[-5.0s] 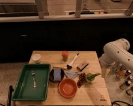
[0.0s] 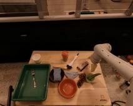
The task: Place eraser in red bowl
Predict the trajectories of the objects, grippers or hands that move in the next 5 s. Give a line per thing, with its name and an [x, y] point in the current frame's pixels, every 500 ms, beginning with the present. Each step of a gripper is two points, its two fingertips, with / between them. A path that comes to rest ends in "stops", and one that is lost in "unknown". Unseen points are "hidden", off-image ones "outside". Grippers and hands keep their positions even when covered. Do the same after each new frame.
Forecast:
robot's right gripper: [92, 71]/[89, 60] [92, 71]/[88, 60] [91, 71]/[88, 60] [91, 71]/[88, 60] [91, 71]/[88, 60] [89, 72]/[83, 61] [88, 72]/[81, 62] [88, 72]/[80, 62] [86, 70]/[82, 65] [84, 67]/[84, 67] [85, 66]/[84, 65]

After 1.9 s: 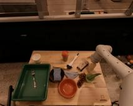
whiteboard eraser: [83, 66] [83, 66] [83, 66] [83, 66] [83, 66] [84, 66] [84, 66] [84, 67] [83, 68] [82, 69] [81, 71]
robot's right gripper: [91, 70]/[88, 60] [89, 72]/[84, 61] [88, 72]/[81, 62] [88, 72]/[80, 62] [86, 70]/[82, 65] [84, 68]/[84, 67] [85, 66]/[84, 66] [85, 65]/[84, 64] [86, 67]/[83, 63] [85, 66]/[84, 65] [84, 68]/[83, 67]

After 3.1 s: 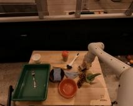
whiteboard eraser: [84, 66] [83, 67] [83, 68] [82, 70] [81, 71] [80, 72] [79, 74] [78, 75] [78, 76] [77, 77] [76, 79]
robot's right gripper: [85, 66]/[84, 65] [84, 64]/[84, 64] [85, 66]/[83, 64] [85, 66]/[84, 65] [84, 68]/[84, 67] [84, 68]/[83, 68] [84, 70]/[83, 69] [83, 71]/[82, 71] [81, 74]/[80, 73] [78, 76]/[77, 75] [76, 78]/[74, 77]

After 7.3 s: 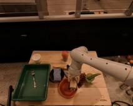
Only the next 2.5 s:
whiteboard eraser: [73, 84] [74, 84] [74, 84] [73, 85] [71, 87] [69, 88]
robot's right gripper: [72, 83]/[71, 83] [73, 83]/[71, 83] [73, 83]/[72, 83] [72, 84]/[70, 84] [70, 86]/[68, 86] [74, 88]/[62, 87]

